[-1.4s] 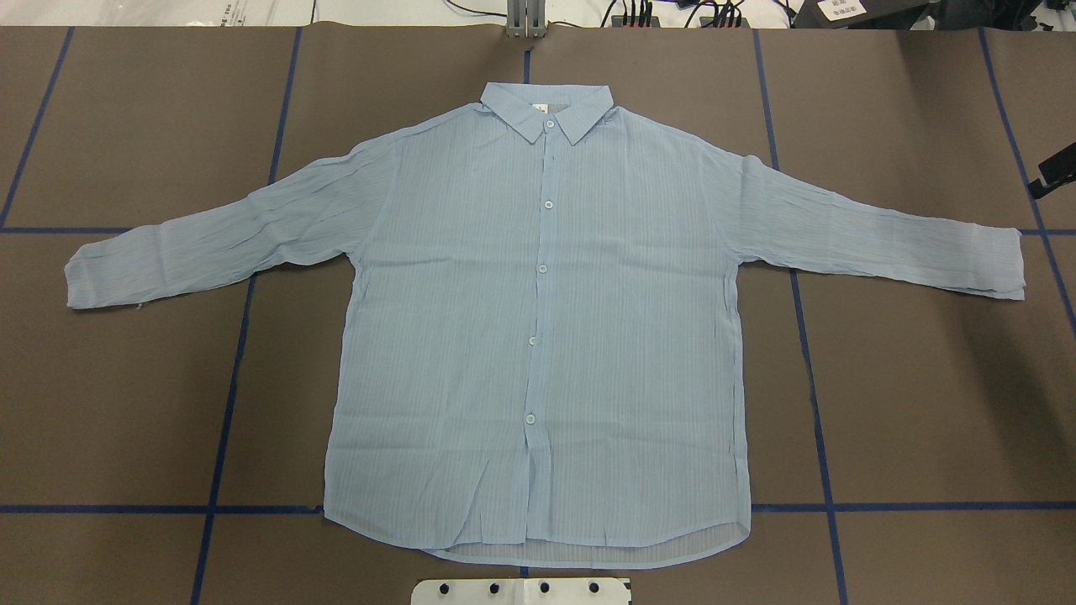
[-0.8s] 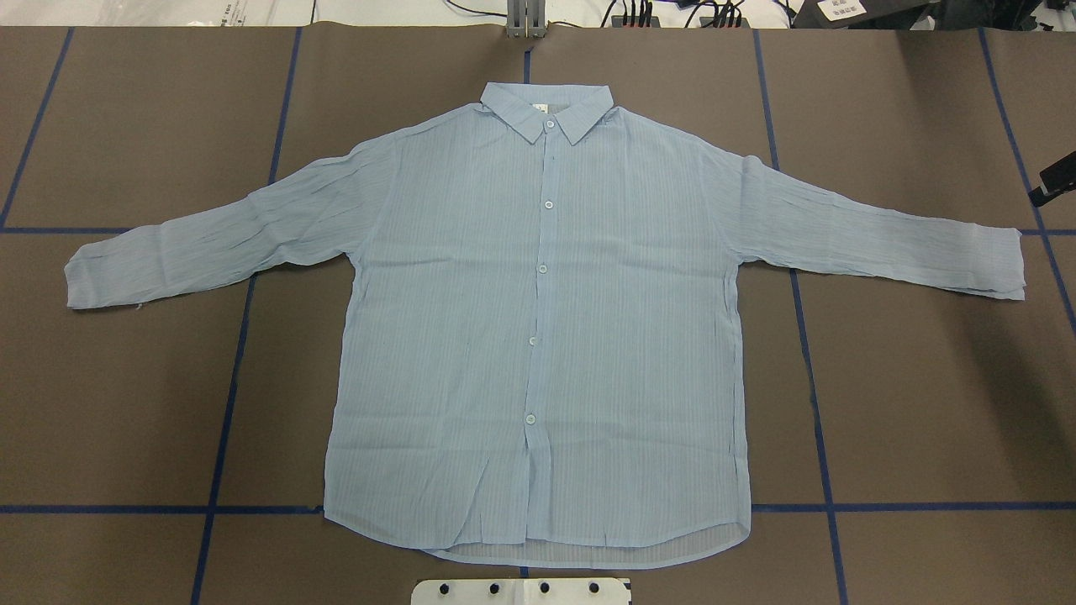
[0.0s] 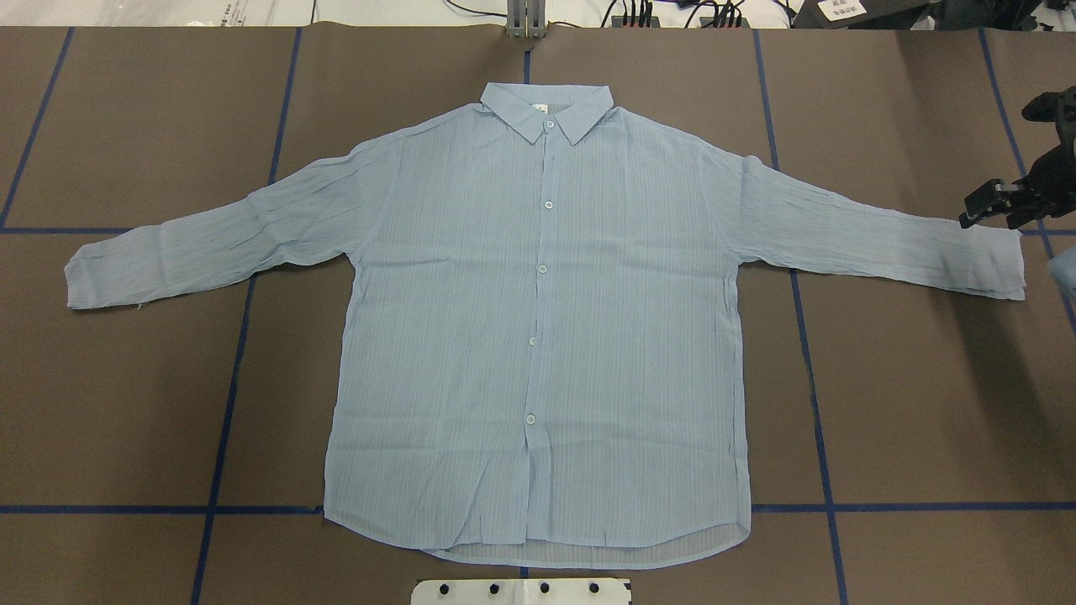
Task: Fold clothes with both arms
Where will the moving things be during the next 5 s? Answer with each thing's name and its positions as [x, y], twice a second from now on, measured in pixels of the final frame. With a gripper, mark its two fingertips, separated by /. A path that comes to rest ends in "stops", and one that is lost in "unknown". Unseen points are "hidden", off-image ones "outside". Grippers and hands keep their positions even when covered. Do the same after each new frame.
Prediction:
light blue button-up shirt: [541, 309] [541, 309] [541, 309] [541, 309] [541, 309] [541, 309] [541, 309] [537, 309] [524, 312] [507, 318] [503, 319]
robot's right gripper: [964, 223]/[1010, 223] [997, 229]/[1040, 228] [1004, 239]/[1047, 240] [1003, 244]/[1041, 246] [1005, 247]/[1033, 248] [1006, 249]/[1014, 249] [991, 236]/[991, 236] [936, 198]/[936, 198] [741, 175]/[741, 176] [568, 153]/[568, 154] [480, 167]/[480, 168]

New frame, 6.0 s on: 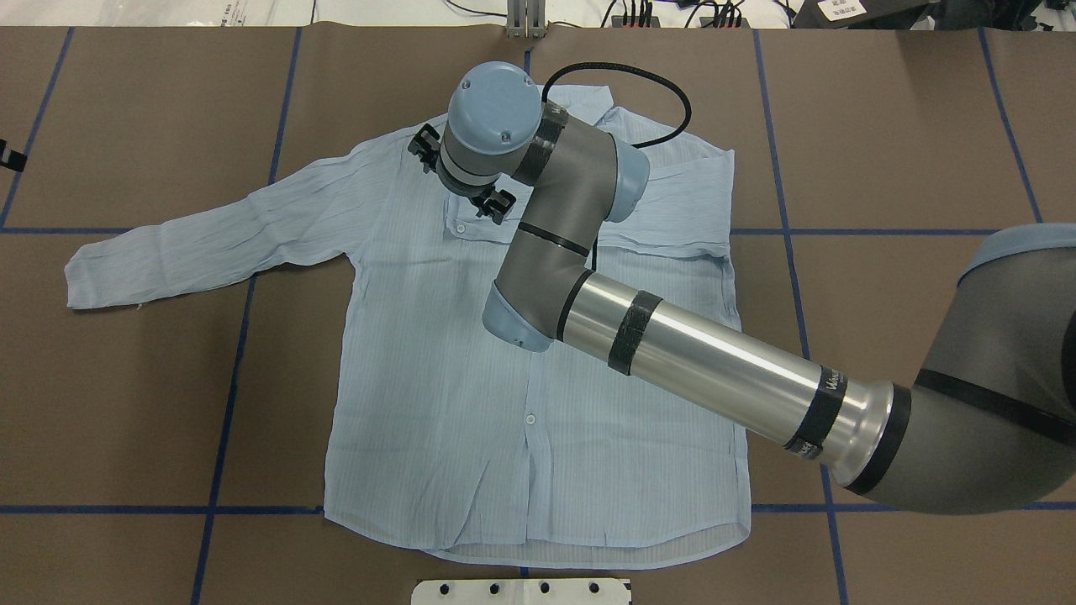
robot's left gripper: outside/[21, 165] [72, 195]/[113, 208] [50, 229]/[96, 247] [51, 243]/[91, 256] [57, 246]/[90, 255] [57, 249]/[90, 257] [63, 256]/[91, 263] [63, 260]/[89, 266] [78, 268]/[85, 270] [115, 261]/[115, 261] [252, 191]/[253, 191]
robot's right gripper: [433, 172]/[479, 210] [434, 166]/[483, 206] [442, 167]/[491, 207] [457, 169]/[505, 207] [462, 171]/[511, 209] [462, 169]/[511, 208] [496, 163]/[546, 200] [502, 162]/[552, 199] [502, 163]/[552, 200] [520, 163]/[570, 200] [627, 177]/[678, 207]

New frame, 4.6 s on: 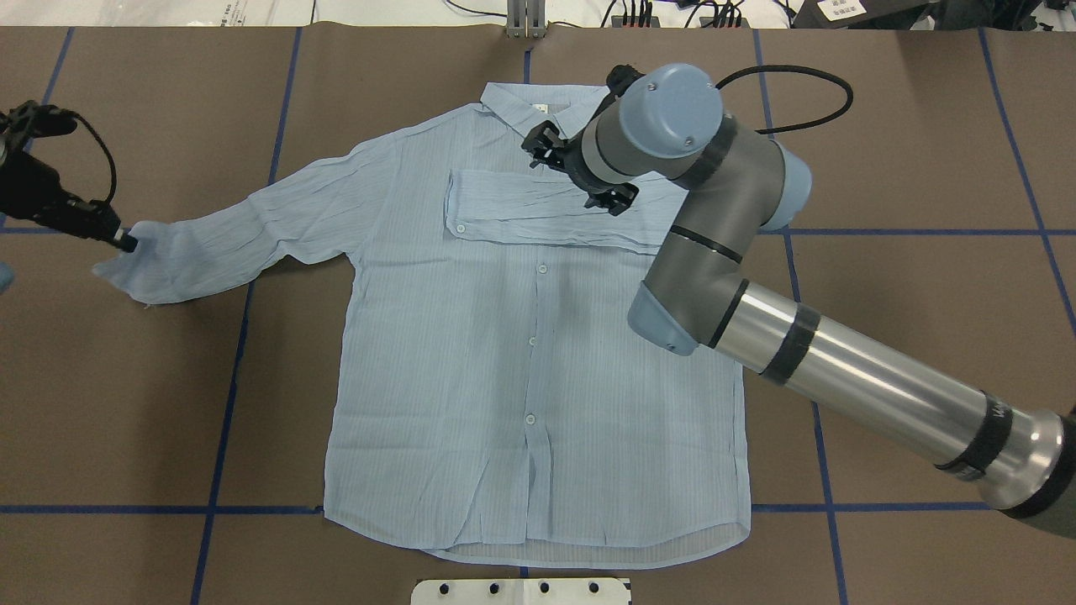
light blue button-up shirt: [506, 319] [521, 325] [537, 331] stops
robot's left gripper: [134, 248]/[134, 248] [294, 188]/[295, 188] [534, 193]/[535, 193] [629, 197]/[631, 195] [627, 219]/[666, 198] [514, 258]/[565, 231] [446, 249]/[494, 227] [438, 247]/[485, 225] stops
robot's right gripper: [536, 164]/[586, 201] [654, 180]/[705, 208] [780, 189]/[835, 206] [806, 191]/[862, 207] [815, 200]/[871, 217] [743, 281]/[799, 305] [689, 426]/[747, 456] [699, 492]/[755, 525] [708, 500]/[758, 532] [718, 508]/[753, 530] [738, 518]/[738, 518]

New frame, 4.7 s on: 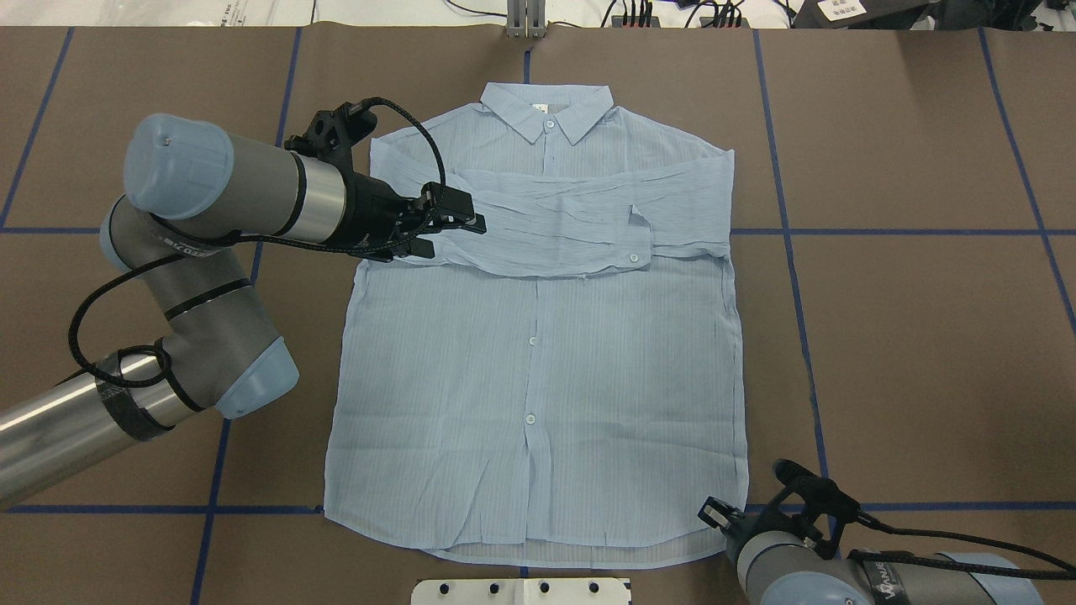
robot's left gripper: [436, 248]/[484, 225] [428, 255]/[474, 232] [407, 361]/[460, 344] [347, 445]/[404, 432] [325, 494]/[379, 481] [313, 506]/[366, 494] [314, 512]/[360, 500] [336, 509]/[342, 507] [355, 506]/[355, 506] [362, 502]/[362, 502] [360, 460]/[360, 460]
robot's right gripper: [731, 514]/[743, 521] [737, 517]/[738, 518] [738, 505]/[738, 505] [738, 504]/[738, 504] [737, 503]/[738, 503] [735, 504]/[736, 504] [733, 505]/[733, 505] [733, 504]/[733, 505] [743, 498]/[743, 498] [756, 494]/[757, 494] [763, 457]/[763, 457]

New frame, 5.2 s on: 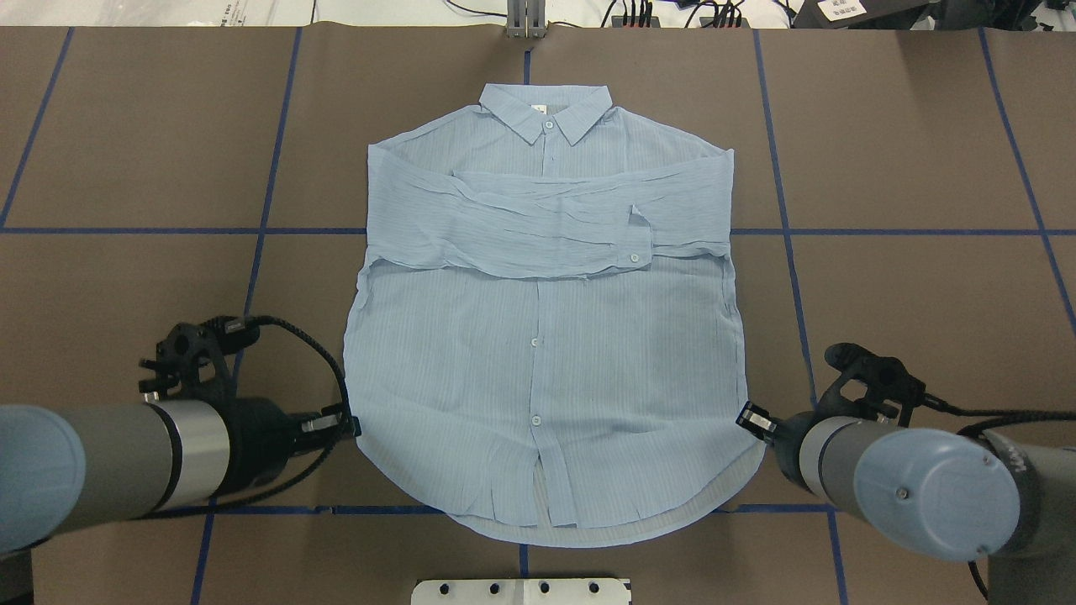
light blue button-up shirt: [548, 318] [549, 284] [548, 244] [550, 238] [550, 226] [548, 222] [548, 218] stops
robot's left gripper: [357, 427]/[357, 427] [361, 307]/[361, 307] [356, 261]/[356, 261] [361, 215]/[361, 215] [365, 183]/[365, 183] [367, 163]/[367, 163] [373, 146]/[373, 146] [369, 140]/[369, 140] [360, 130]/[360, 130] [350, 131]/[368, 128] [341, 137]/[376, 130]
robot's right gripper: [766, 435]/[766, 435] [765, 354]/[766, 355] [759, 288]/[760, 288] [763, 226]/[764, 226] [755, 190]/[756, 190] [735, 176]/[736, 176] [730, 169]/[731, 170] [728, 164]/[729, 164] [731, 160]/[731, 160] [720, 154]/[739, 160] [700, 141]/[754, 162]

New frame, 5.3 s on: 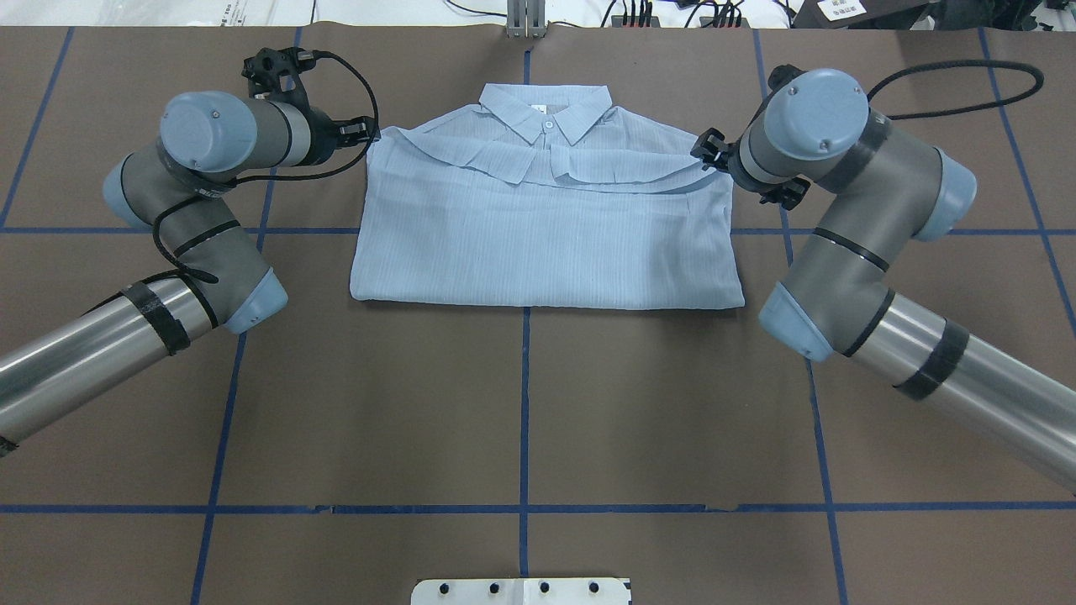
light blue button-up shirt: [546, 212] [546, 212] [546, 212] [546, 212] [546, 212] [546, 212] [546, 212] [555, 227] [618, 340] [639, 390] [651, 420]
robot's left gripper: [342, 141]/[376, 134] [334, 138]/[369, 133] [327, 132]/[361, 129] [325, 133]/[360, 129] [322, 132]/[357, 129] [321, 133]/[356, 130] [321, 135]/[356, 132] [331, 132]/[365, 129] [355, 140]/[388, 136] [360, 234]/[392, 220] [376, 333]/[415, 308]
robot's right gripper: [708, 165]/[761, 195] [710, 211]/[753, 254] [695, 251]/[733, 294] [703, 283]/[740, 325] [714, 292]/[747, 328] [725, 295]/[742, 315] [741, 291]/[741, 291] [748, 366]/[748, 367] [741, 588]/[742, 588] outside [719, 487]/[782, 531]

